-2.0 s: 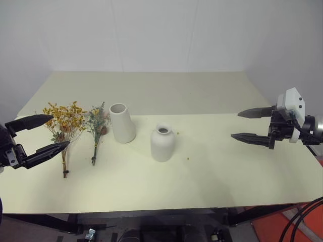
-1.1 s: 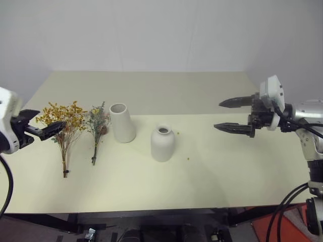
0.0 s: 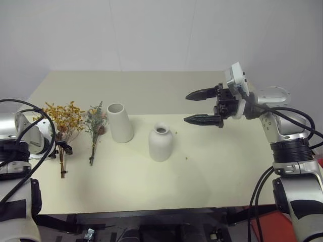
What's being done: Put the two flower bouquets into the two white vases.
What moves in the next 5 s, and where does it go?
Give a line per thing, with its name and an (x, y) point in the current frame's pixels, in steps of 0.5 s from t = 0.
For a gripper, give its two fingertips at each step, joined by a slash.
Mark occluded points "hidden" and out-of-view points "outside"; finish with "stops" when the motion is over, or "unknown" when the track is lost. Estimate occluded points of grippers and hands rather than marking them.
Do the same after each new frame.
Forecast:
yellow flower bouquet: (63, 130) (61, 129) (44, 108) (66, 33) (91, 32) (106, 35) (115, 39) (113, 48) (117, 61) (112, 75) (112, 79)
left gripper: (52, 146)/(71, 153) (56, 147)/(59, 148) (39, 131)/(42, 133) (67, 71)/(69, 73) (93, 68)/(95, 71) (110, 73)/(112, 76) (120, 79)/(122, 81) (118, 88)/(121, 91) (115, 90)/(122, 94) (99, 96)/(112, 103) (81, 111)/(96, 117)
right gripper: (185, 98)/(183, 119) (187, 102)/(185, 124) (186, 101)/(184, 123) (178, 99)/(173, 117) (175, 96)/(168, 114) (171, 94)/(164, 111) (164, 94)/(157, 110) (158, 100)/(151, 116) (157, 101)/(150, 117) (160, 100)/(154, 117) (165, 98)/(160, 116)

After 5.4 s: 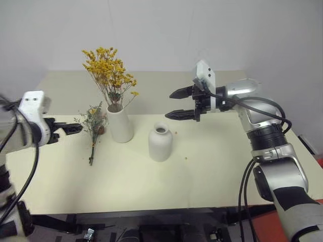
green bouquet with pine cone: (96, 129) (96, 129) (79, 116) (59, 101) (45, 49) (86, 11) (138, 8) (164, 31) (170, 46) (169, 56) (170, 66)
left gripper: (67, 124)/(83, 128) (81, 135)/(97, 143) (71, 129)/(83, 135) (56, 117)/(63, 120) (51, 77)/(55, 78) (83, 12)/(86, 12) (143, 22)/(145, 24) (166, 67)/(168, 69) (168, 90)/(169, 92) (166, 99)/(167, 101) (165, 107)/(167, 109)
right gripper: (169, 97)/(165, 115) (172, 96)/(167, 115) (174, 98)/(169, 117) (175, 100)/(171, 120) (177, 103)/(174, 122) (184, 102)/(180, 121) (197, 103)/(190, 122) (201, 104)/(194, 123) stops

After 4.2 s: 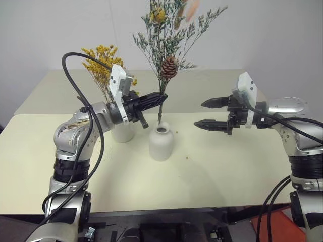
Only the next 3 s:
green bouquet with pine cone: (169, 50) (170, 60) (171, 70) (171, 84) (172, 108) stops
left gripper: (166, 94)/(168, 96) (166, 102)/(167, 104) (165, 110)/(166, 113) (162, 116)/(165, 121) (142, 113)/(155, 130) (108, 120)/(122, 138) (88, 129)/(103, 147)
right gripper: (201, 105)/(194, 124) (201, 105)/(193, 123) (200, 105)/(193, 123) (200, 104)/(193, 123) (200, 105)/(193, 123) (204, 111)/(198, 129) (219, 121)/(211, 139)

